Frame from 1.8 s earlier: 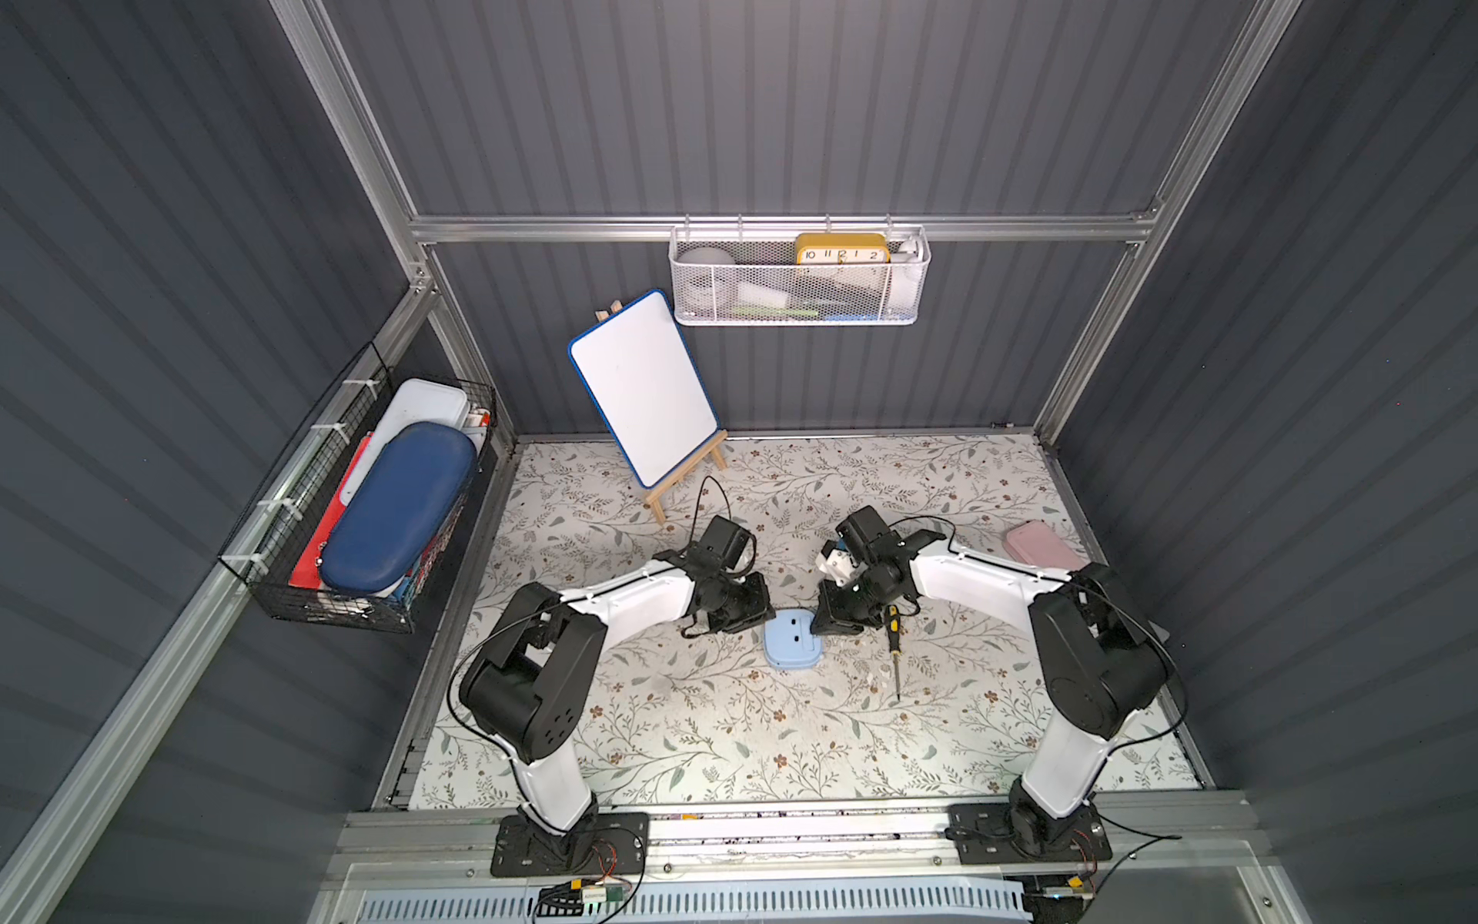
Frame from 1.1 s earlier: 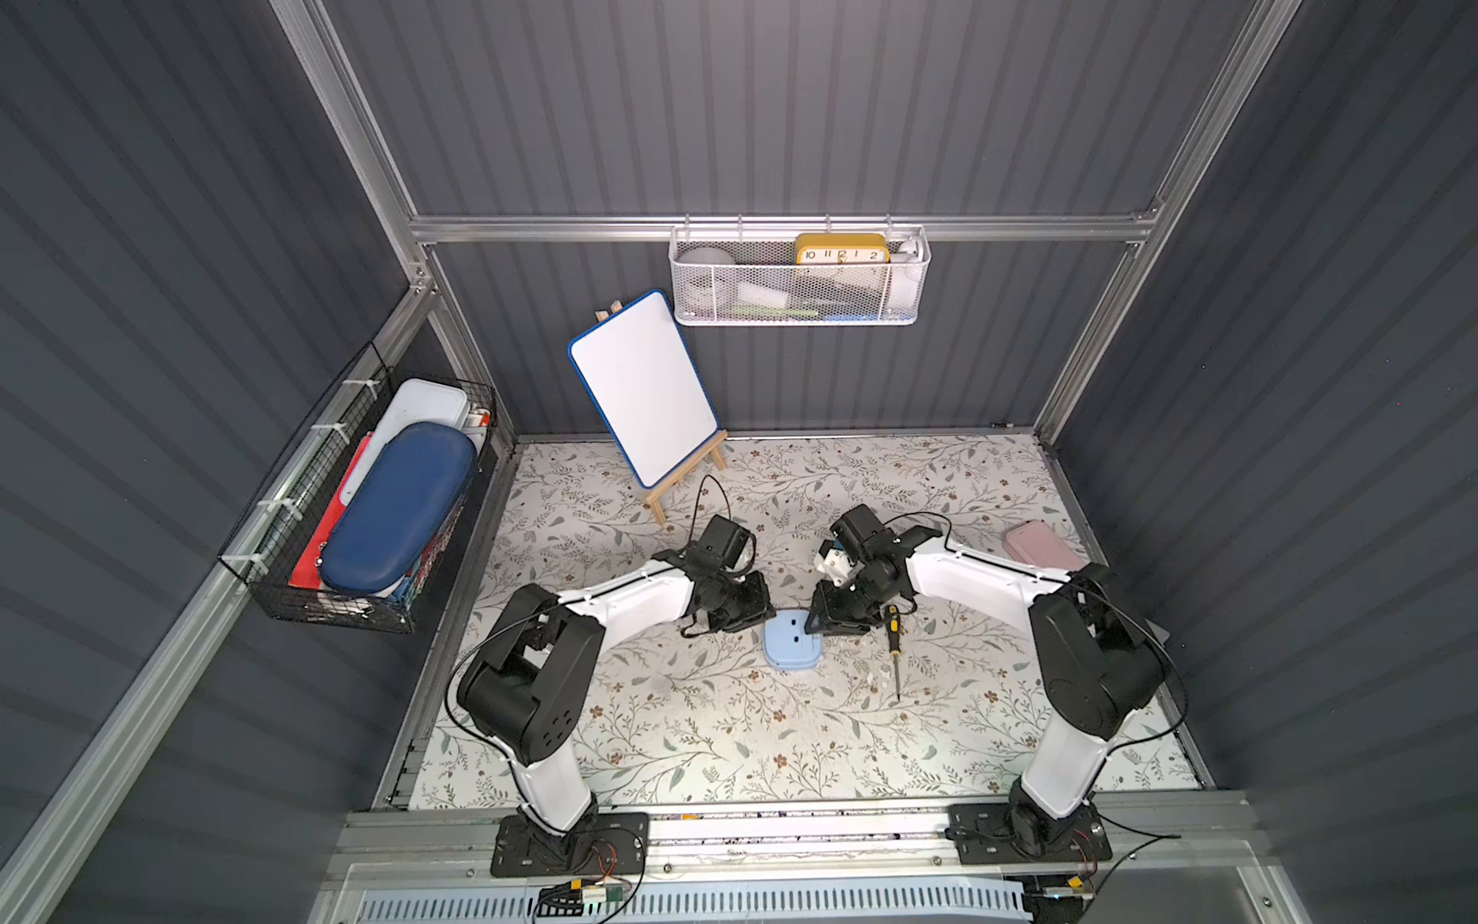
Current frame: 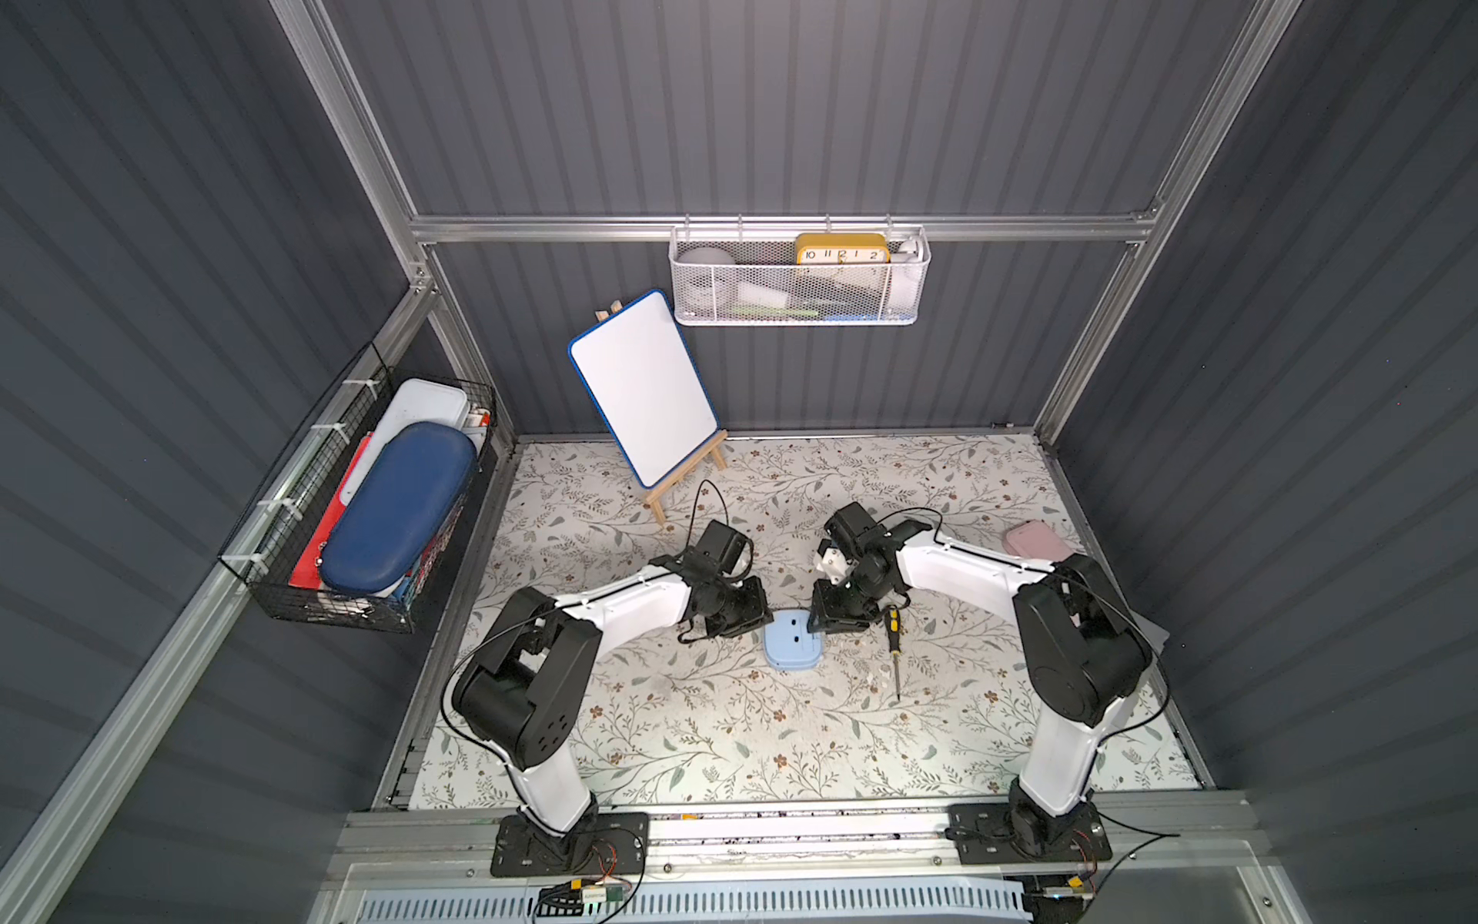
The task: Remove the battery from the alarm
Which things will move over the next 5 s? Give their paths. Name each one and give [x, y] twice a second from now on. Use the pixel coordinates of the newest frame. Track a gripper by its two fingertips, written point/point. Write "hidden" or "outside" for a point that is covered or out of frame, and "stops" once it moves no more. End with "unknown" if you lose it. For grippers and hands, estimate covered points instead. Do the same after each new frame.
robot's left gripper: [760, 618]/[770, 614] [744, 618]/[755, 613] [758, 671]/[759, 670] [781, 677]/[782, 677] [781, 676]/[782, 676] [746, 647]/[757, 642] [728, 637]/[745, 630] [724, 642]/[742, 635] stops
robot's right gripper: [808, 631]/[826, 632] [805, 618]/[828, 618] [795, 580]/[797, 581] [802, 614]/[804, 614] [820, 629]/[821, 629] [810, 631]/[850, 622] [772, 659]/[818, 639] stops

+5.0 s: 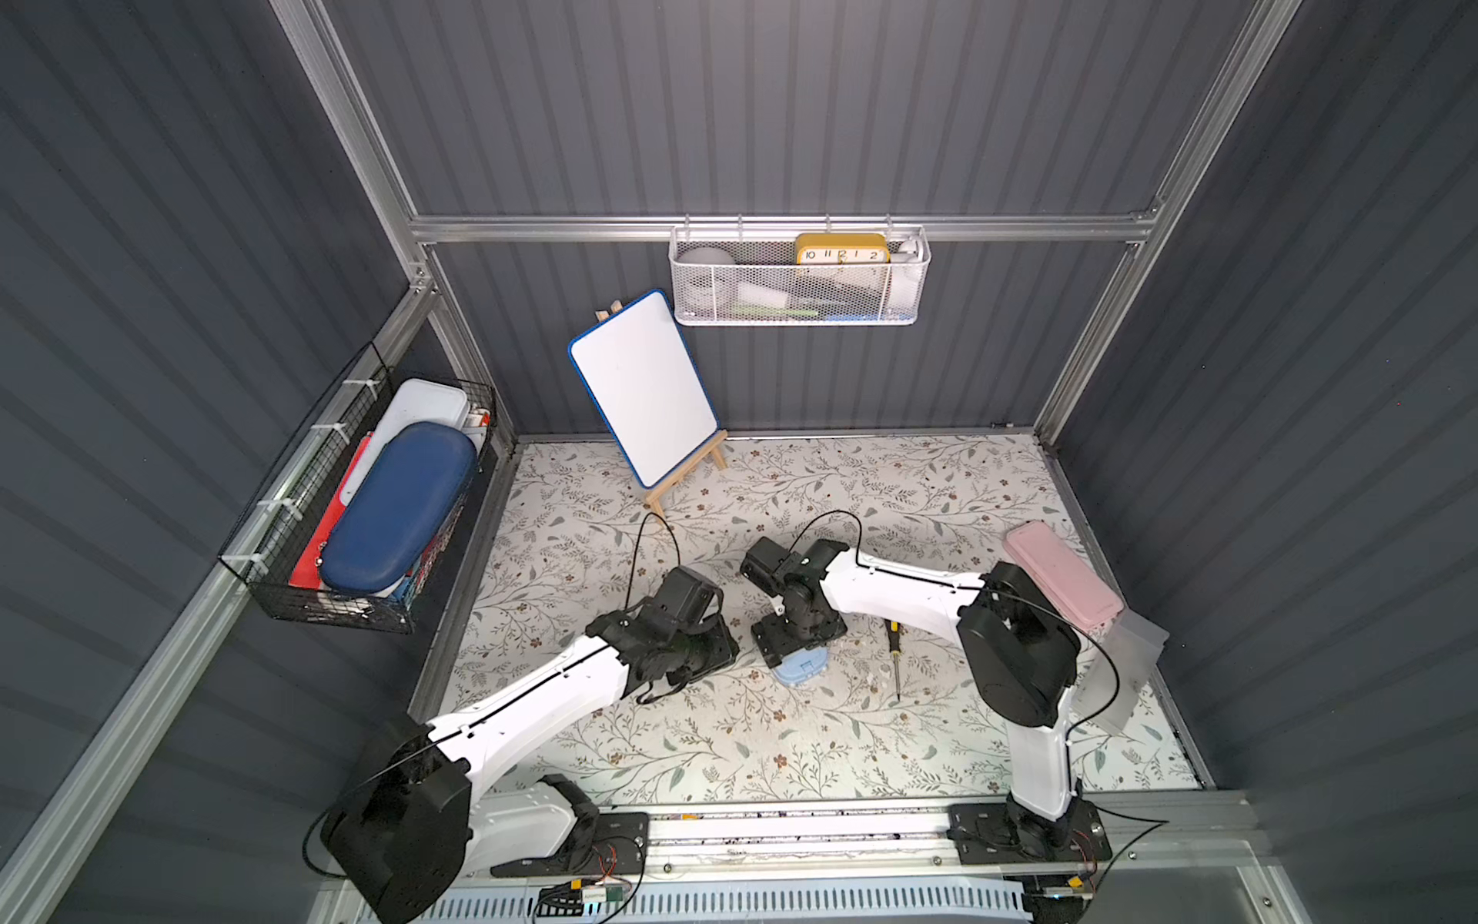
light blue alarm clock: [799, 656] [806, 654] [813, 652] [810, 647] [801, 642] [794, 637] [790, 633] [786, 629] [780, 619] [773, 608] [773, 606]
robot's left gripper: [719, 650]/[735, 643] [718, 643]/[735, 636] [710, 632]/[738, 625] [748, 613]/[775, 613] [766, 630]/[790, 632] [777, 644]/[791, 643] [784, 643]/[792, 642] [785, 635]/[794, 635] [776, 640]/[787, 639] [756, 583]/[773, 575] [755, 599]/[772, 585]
robot's right gripper: [771, 660]/[817, 639] [791, 672]/[836, 645] [795, 666]/[838, 636] [791, 664]/[833, 630] [789, 669]/[831, 633] [777, 667]/[819, 630] [775, 667]/[817, 630] [776, 661]/[821, 622] [802, 619]/[854, 589] [794, 631]/[832, 604] [770, 664]/[804, 621]

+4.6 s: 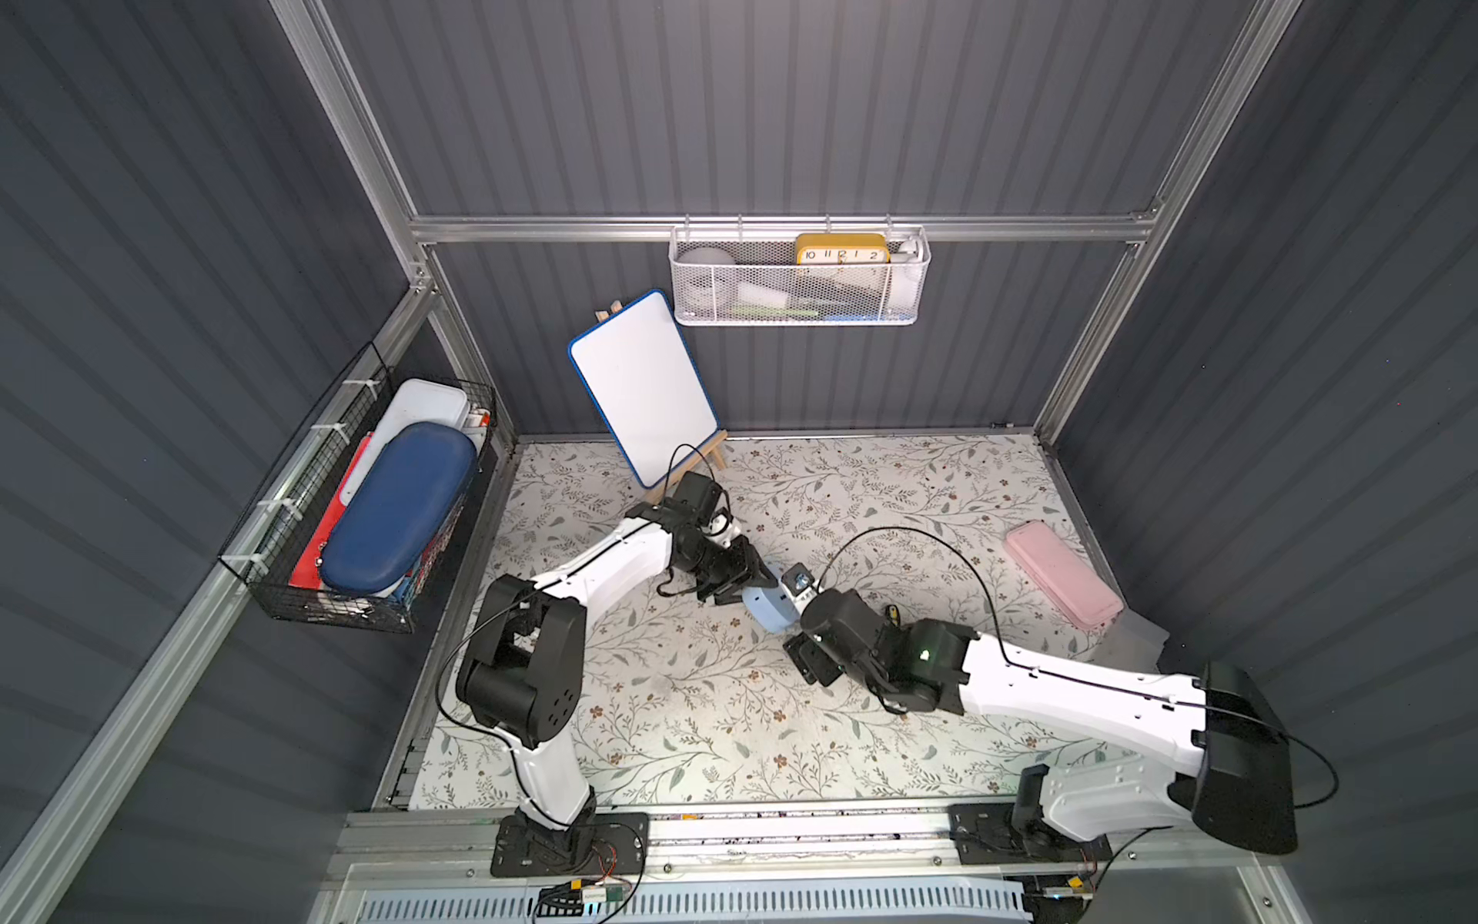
light blue alarm clock: [771, 605] [773, 606] [774, 607] [776, 608] [785, 615] [795, 623] stops
robot's left gripper: [755, 592]/[773, 582] [756, 596]/[772, 582] [756, 598]/[772, 584] [758, 598]/[774, 584] [747, 610]/[782, 581] [696, 574]/[731, 544] [693, 601]/[727, 573] [696, 618]/[729, 591] [707, 613]/[737, 588] [743, 647]/[773, 626] [751, 622]/[780, 604]
robot's right gripper: [790, 638]/[829, 605] [770, 657]/[805, 616] [770, 629]/[793, 606] [775, 627]/[791, 609] [781, 624]/[800, 605] [820, 609]/[843, 602] [803, 639]/[818, 647] [804, 639]/[814, 651] [818, 634]/[830, 646] [807, 632]/[818, 644] [813, 647]/[826, 661]

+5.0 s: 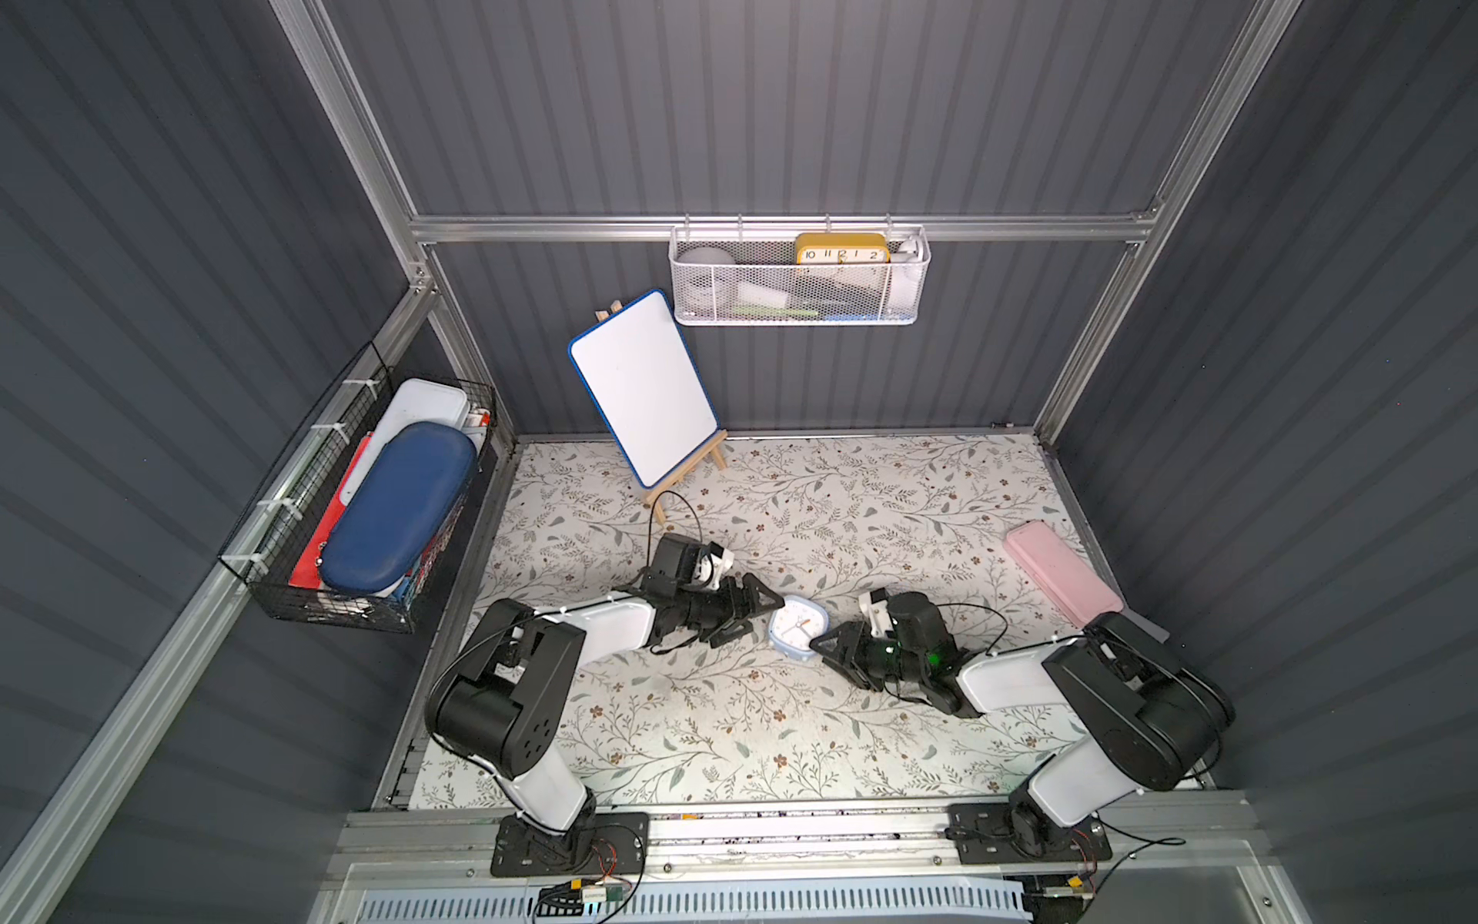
light blue alarm clock: [799, 628] [801, 633] [801, 633] [801, 633] [801, 633] [829, 663] stops
robot's left gripper: [750, 622]/[780, 604] [750, 628]/[779, 609] [753, 620]/[781, 601] [755, 618]/[767, 610] [759, 621]/[760, 620] [779, 638]/[779, 638] [732, 564]/[756, 556] [571, 468]/[631, 458] [566, 550]/[620, 547] [561, 526]/[617, 524] [564, 525]/[620, 524]
robot's right gripper: [813, 648]/[826, 662] [820, 626]/[836, 638] [848, 602]/[868, 611] [858, 634]/[859, 635] [837, 627]/[838, 628] [835, 608]/[840, 610] [868, 583]/[886, 587] [927, 506]/[992, 514] [966, 533]/[1029, 540] [951, 553]/[1007, 561] [953, 544]/[1008, 553]

